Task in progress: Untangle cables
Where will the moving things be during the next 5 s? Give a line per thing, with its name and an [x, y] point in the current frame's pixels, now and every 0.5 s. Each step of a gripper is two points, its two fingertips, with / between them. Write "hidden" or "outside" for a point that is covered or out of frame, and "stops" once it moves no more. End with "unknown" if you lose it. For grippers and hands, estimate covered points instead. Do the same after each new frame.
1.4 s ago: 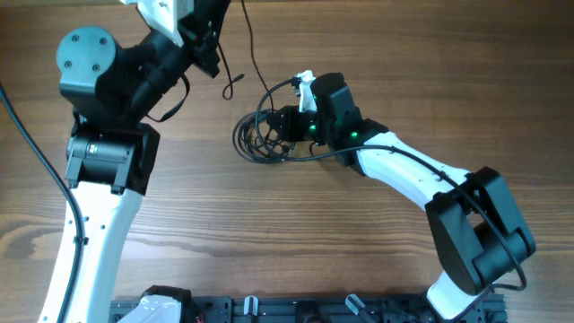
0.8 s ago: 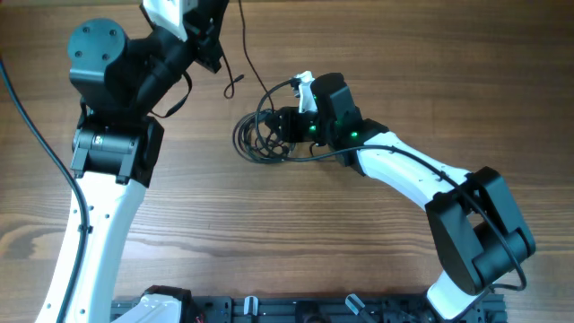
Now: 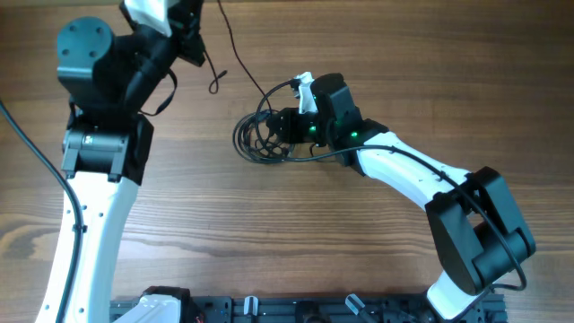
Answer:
thin black cable: [246, 94] [253, 92] [260, 90] [267, 88] [314, 77] [292, 75] [321, 104] stops
black cable with silver plug: [263, 136] [278, 132] [293, 127] [308, 123] [373, 110] [378, 105] [382, 109] [367, 107] stops
thick black cable: [260, 137] [272, 135] [284, 132] [296, 130] [345, 126] stops
robot's left gripper: outside outside outside outside [199, 14]/[199, 14] [142, 19]/[164, 21] [190, 30]/[230, 44] [276, 50]/[303, 81] [311, 82]/[333, 108] [335, 84]/[352, 114] [365, 87]/[371, 105]
robot's right gripper: [269, 123]/[271, 123] [271, 130]/[275, 130] [275, 127]/[276, 127] [356, 75]/[356, 75] [444, 44]/[445, 44] [470, 45]/[471, 46] [446, 47]/[447, 47] [394, 30]/[394, 30] [388, 23]/[389, 23] [387, 25]/[387, 25] [384, 29]/[384, 29]

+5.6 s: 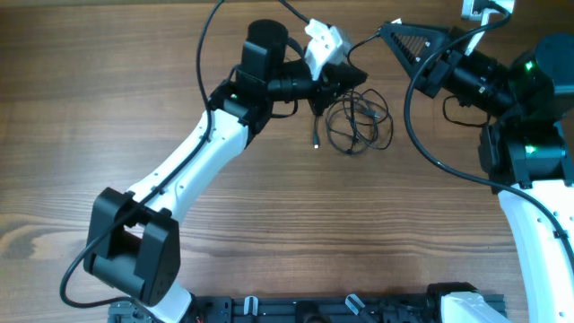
thin black cable: [321, 104] [321, 104] [318, 105] [314, 107] [309, 106] [304, 106] [302, 107] [300, 108] [299, 110] [300, 111] [303, 113]
black cable with silver plug: [362, 107] [361, 107] [352, 103] [337, 96] [328, 93] [324, 91] [320, 91] [312, 88] stops
thick black cable: [349, 123] [349, 123] [346, 124] [342, 124] [336, 122] [332, 120] [328, 118] [322, 116] stops
robot's left gripper: [364, 76]/[365, 78] [374, 86]/[374, 93] [360, 66]/[360, 66] [312, 40]/[312, 40] [304, 26]/[304, 26] [297, 4]/[297, 4] outside outside outside stops
robot's right gripper: [384, 30]/[384, 29] [383, 30]/[384, 30] [383, 33]/[383, 33] [385, 51]/[397, 55] [347, 69]/[378, 83] [317, 97]/[338, 104] [312, 104]/[327, 108] [311, 105]/[327, 109] [308, 106]/[326, 112] [301, 110]/[330, 119] [313, 117]/[313, 118]

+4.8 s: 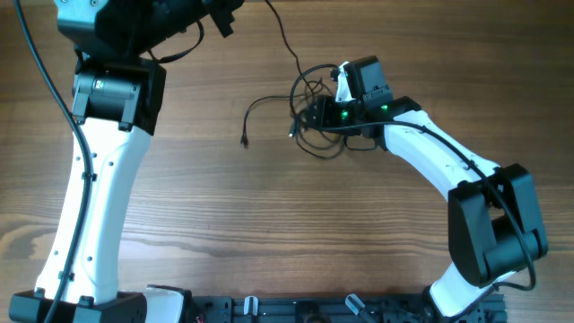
thin black cable: [301, 112] [306, 114] [333, 114] [355, 130] [347, 157] [339, 153] [334, 112] [346, 104] [354, 109] [353, 118] [335, 131]
black cable with silver plug: [309, 88] [312, 85] [324, 78] [332, 81] [317, 101] [305, 98] [309, 63] [309, 69] [297, 70] [281, 80] [274, 119]
thick black cable: [319, 119] [321, 116] [345, 109] [370, 116] [359, 144] [352, 143] [361, 103] [383, 97] [402, 102] [403, 112] [407, 125]
robot's left gripper: outside outside outside outside outside outside outside outside outside outside [167, 3]/[172, 5]
robot's right gripper: [309, 116]/[320, 118] [310, 111]/[310, 111] [356, 87]/[356, 87] [378, 90]/[378, 90] [349, 142]/[349, 142] [337, 169]/[337, 169] [388, 62]/[388, 62] [435, 73]/[436, 73] [476, 93]/[476, 93] [480, 98]/[481, 98] [451, 87]/[470, 101]

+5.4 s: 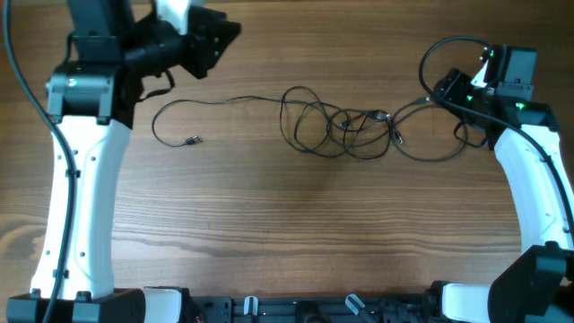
thick black cable: [413, 128] [411, 128] [411, 128] [411, 128] [410, 127] [404, 120] [385, 105] [390, 96] [401, 90] [402, 99] [397, 110]
robot's left gripper: [229, 20]/[240, 28] [240, 25]/[249, 32] [238, 28]/[246, 33] [238, 28]/[246, 33] [238, 28]/[246, 33] [238, 30]/[246, 35] [238, 41]/[249, 50] [245, 45]/[256, 57] stops
robot's right gripper: [436, 87]/[462, 103] [396, 108]/[425, 128] [383, 131]/[409, 157] [375, 134]/[397, 161] [372, 148]/[374, 150] [360, 116]/[360, 117] [352, 81]/[352, 81] [367, 32]/[367, 32] outside [432, 39]/[433, 39] [402, 66]/[402, 66]

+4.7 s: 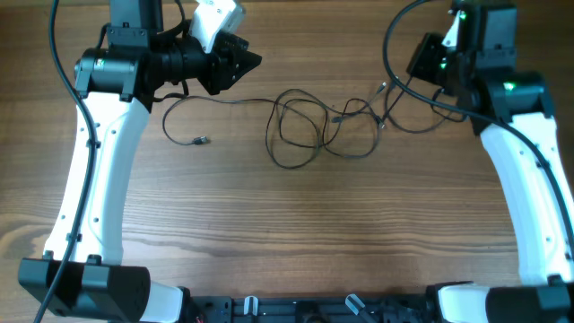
thin black cable: [328, 128] [328, 128] [328, 128] [328, 128] [328, 128] [328, 128] [326, 128] [325, 128] [325, 128] [316, 124] [313, 116]
thick black cable: [400, 107] [395, 112] [392, 115] [392, 115] [393, 115] [396, 115] stops
robot's left gripper: [249, 47]/[260, 59] [249, 47]/[260, 59] [249, 47]/[260, 59] [249, 47]/[260, 59] [249, 47]/[260, 59] [245, 45]/[257, 58] [241, 43]/[254, 56] [241, 43]/[254, 56] [241, 42]/[254, 55] [241, 43]/[254, 56] [234, 43]/[247, 56]
robot's right gripper: [420, 52]/[420, 53] [383, 73]/[384, 73] [368, 90]/[369, 90] [380, 90]/[381, 90] [381, 94]/[386, 96] [362, 102]/[389, 110] [337, 111]/[364, 118] [327, 116]/[351, 123] [327, 122]/[347, 128] [322, 112]/[322, 112] [312, 83]/[313, 83]

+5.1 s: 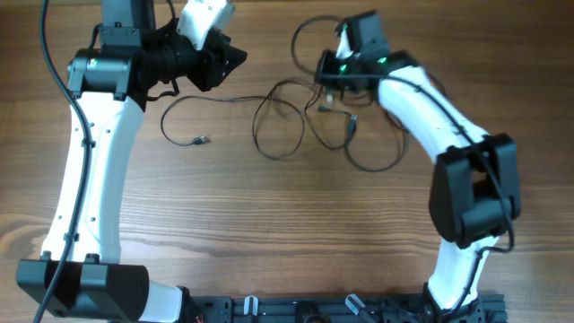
thin black cable: [314, 113] [330, 87] [335, 78] [335, 78] [335, 79] [335, 80] [335, 80] [335, 81] [335, 82] [335, 92] [335, 102]
black cable with silver plug: [260, 115] [275, 103] [282, 100] [283, 100] [283, 101] [283, 101] [285, 101] [288, 100] [291, 99] [288, 108] [286, 118]
robot's left gripper: [231, 43]/[244, 55] [232, 45]/[246, 57] [260, 62]/[270, 74] [277, 93]/[284, 102] [299, 106]/[304, 116] [305, 108]/[309, 115] [312, 103]/[318, 113] [322, 109]/[322, 109] [316, 113]/[316, 113] [290, 83]/[290, 83] [237, 47]/[237, 47]
robot's right gripper: [320, 69]/[320, 69] outside outside outside outside outside outside outside outside [368, 3]/[368, 3] [381, 21]/[381, 21]

